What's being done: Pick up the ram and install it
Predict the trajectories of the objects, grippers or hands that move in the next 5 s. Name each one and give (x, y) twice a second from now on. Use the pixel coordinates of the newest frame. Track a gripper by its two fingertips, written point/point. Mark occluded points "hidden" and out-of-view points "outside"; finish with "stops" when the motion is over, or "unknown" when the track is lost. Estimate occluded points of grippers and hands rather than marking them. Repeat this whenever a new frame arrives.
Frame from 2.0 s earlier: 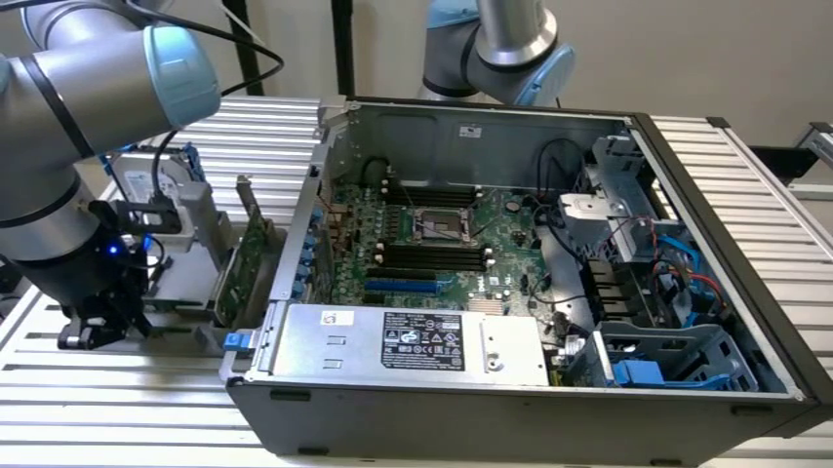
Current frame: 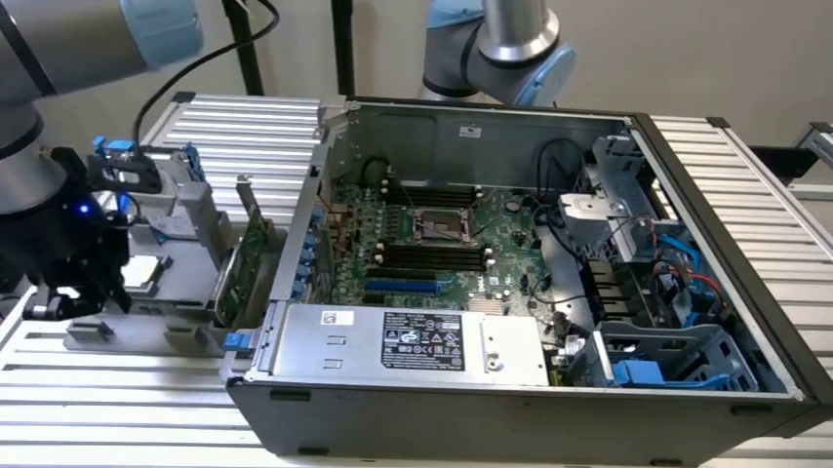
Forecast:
green RAM stick: (108, 308) (105, 299) (103, 291) (100, 282) (100, 274) (105, 266) (116, 262) (128, 256) (141, 250) (154, 243) (170, 237)
gripper: (119, 310)/(119, 310) (114, 302)/(114, 302) (108, 293)/(108, 293) (105, 283)/(105, 283) (106, 276)/(106, 276) (112, 270)/(112, 270) (121, 263)/(121, 263) (131, 257)/(131, 257) (142, 250)/(142, 250) (155, 244)/(155, 244) (172, 236)/(172, 236)

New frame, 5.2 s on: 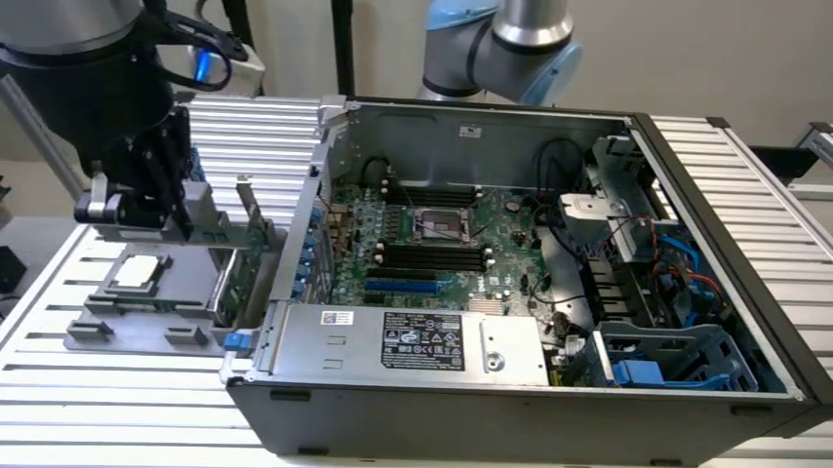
green RAM stick: (177, 234) (195, 227) (216, 222) (243, 221) (270, 219) (297, 218) (324, 217) (350, 217) (377, 216) (398, 212) (411, 203)
gripper: (180, 233)/(180, 233) (202, 226)/(202, 226) (226, 220)/(226, 220) (252, 218)/(252, 218) (279, 218)/(279, 218) (306, 218)/(306, 218) (333, 217)/(333, 217) (359, 217)/(359, 217) (386, 217)/(386, 217) (410, 213)/(410, 213) (420, 204)/(420, 204)

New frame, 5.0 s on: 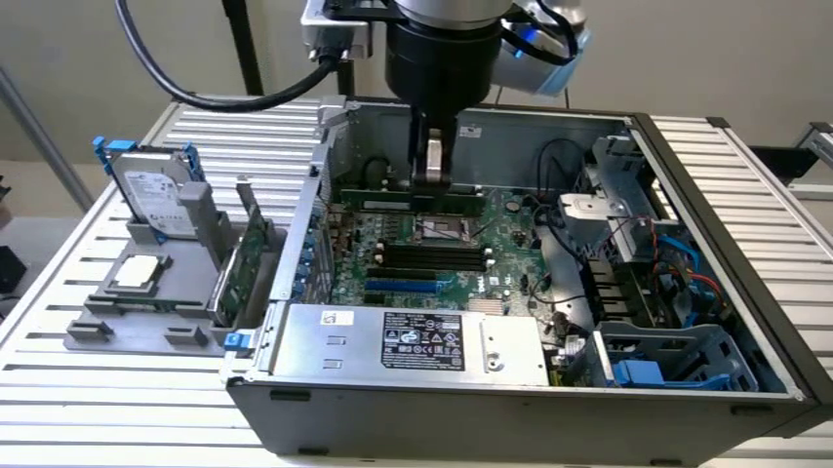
green RAM stick: (411, 203) (419, 193) (425, 186) (430, 183) (435, 180) (439, 178) (439, 178) (439, 179) (438, 183) (437, 189) (437, 194)
gripper: (420, 204)/(420, 204) (426, 194)/(426, 194) (432, 185)/(432, 185) (438, 179)/(438, 179) (445, 178)/(445, 178) (445, 178)/(445, 178) (445, 178)/(445, 178) (445, 178)/(445, 178) (444, 183)/(444, 183) (443, 189)/(443, 189) (442, 195)/(442, 195)

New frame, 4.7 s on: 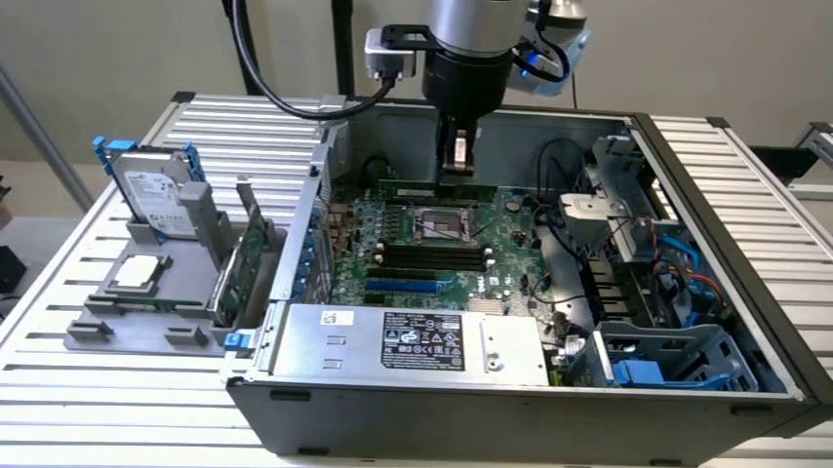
green RAM stick: (437, 191) (436, 197) (436, 203) (435, 209) (435, 215) (435, 221) (435, 227) (435, 233) (435, 238) (436, 243) (435, 248)
gripper: (443, 192)/(443, 192) (442, 198)/(442, 198) (441, 203)/(441, 203) (441, 209)/(441, 209) (442, 215)/(442, 215) (443, 221)/(443, 221) (443, 226)/(443, 226) (442, 232)/(442, 232) (441, 237)/(441, 237) (441, 243)/(441, 243) (440, 248)/(440, 248)

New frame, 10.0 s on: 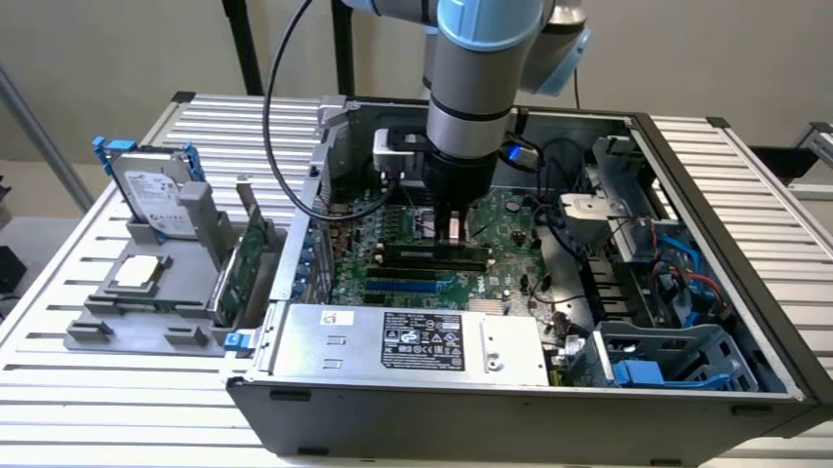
gripper: (441, 254)/(441, 254) (440, 255)/(440, 255) (440, 255)/(440, 255) (439, 255)/(439, 255) (439, 256)/(439, 256) (439, 255)/(439, 257) (440, 223)/(442, 273) (441, 215)/(444, 264) (441, 244)/(441, 244) stops

